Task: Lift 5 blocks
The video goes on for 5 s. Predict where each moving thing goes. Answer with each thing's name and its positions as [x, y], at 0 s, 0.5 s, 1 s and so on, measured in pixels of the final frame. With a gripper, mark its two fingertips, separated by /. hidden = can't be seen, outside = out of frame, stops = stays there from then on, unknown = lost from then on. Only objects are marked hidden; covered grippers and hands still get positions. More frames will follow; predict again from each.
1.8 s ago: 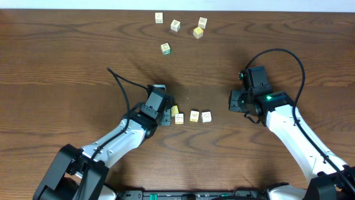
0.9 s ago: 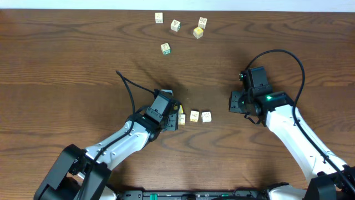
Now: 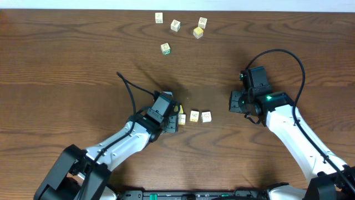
robot's left gripper: [160, 117]/[175, 119] [165, 119]/[180, 122] [163, 120]/[179, 122] [163, 118]/[180, 120] [173, 122]/[175, 122] [176, 123]/[177, 123] [175, 118]/[176, 118] [176, 117]/[177, 117] [179, 117]/[180, 117] [181, 115]/[182, 115] [175, 119]/[176, 119]

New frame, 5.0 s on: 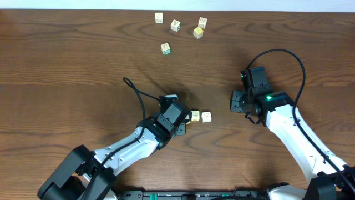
robot's left gripper: [175, 119]/[176, 119] [176, 117]/[177, 117] [182, 117]/[183, 117] [178, 117]/[185, 118] [181, 113]/[182, 113] [165, 102]/[166, 102] [146, 106]/[147, 106] [150, 115]/[150, 114] stops
robot's right gripper: [233, 101]/[244, 103] [233, 101]/[245, 103] [233, 101]/[245, 103] [233, 101]/[244, 103] [235, 101]/[242, 102] [231, 98]/[231, 98] [222, 107]/[222, 107] [213, 113]/[213, 113] [217, 116]/[217, 116] [220, 129]/[220, 129] [203, 130]/[203, 130]

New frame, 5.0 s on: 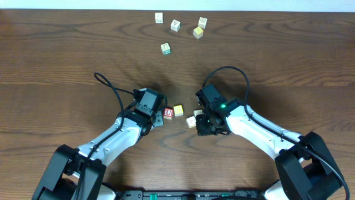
cream picture block: [191, 122] [191, 121] [190, 120] [190, 119] [189, 118] [189, 118] [188, 115] hidden hidden hidden [187, 113]
robot's left gripper: [149, 114]/[150, 114] [138, 111]/[139, 111] stops
robot's right gripper: [203, 130]/[203, 130] [199, 127]/[199, 127] [194, 129]/[194, 129] [193, 128]/[193, 128] [192, 127]/[192, 127] [191, 125]/[191, 125] [191, 121]/[191, 121] [189, 119]/[189, 119] [188, 117]/[188, 117] [191, 122]/[191, 122] [189, 121]/[189, 121]

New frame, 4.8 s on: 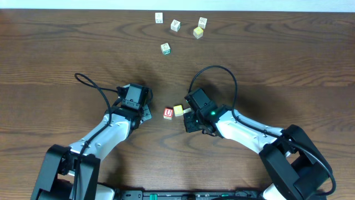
robot's right gripper: [190, 122]/[190, 122] [187, 120]/[187, 120] [185, 118]/[185, 118] [190, 127]/[190, 127] [200, 123]/[200, 123] [200, 118]/[200, 118] [200, 121]/[200, 121] [205, 121]/[205, 121] [208, 122]/[208, 122] [208, 125]/[208, 125] [205, 120]/[205, 120]

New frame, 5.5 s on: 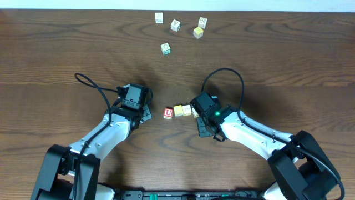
robot's left gripper: [136, 110]/[136, 110] [136, 110]/[136, 110] [136, 110]/[136, 110] [136, 110]/[136, 110] [136, 110]/[136, 110] [136, 110]/[136, 110] [142, 115]/[143, 115] [158, 121]/[159, 121] [163, 116]/[164, 116] [166, 116]/[167, 116] [168, 115]/[168, 115]
robot's right gripper: [210, 128]/[210, 128] [220, 116]/[220, 116] [214, 113]/[214, 113] [210, 113]/[210, 113] [207, 111]/[207, 111] [207, 111]/[207, 111] [208, 114]/[208, 114] stops

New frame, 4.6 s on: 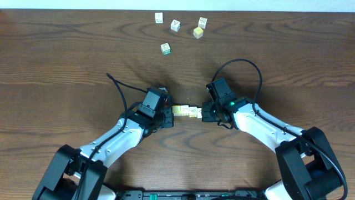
robot's left gripper: [167, 115]/[168, 115] [168, 115]/[168, 115] [168, 114]/[168, 114] [171, 122]/[172, 122] [169, 125]/[169, 125] [168, 125]/[169, 125] stops
robot's right gripper: [208, 114]/[208, 114] [208, 114]/[208, 114] [208, 114]/[208, 114] [208, 114]/[208, 114] [213, 123]/[213, 123] [201, 128]/[201, 128] [197, 122]/[197, 122] [195, 119]/[195, 119] stops

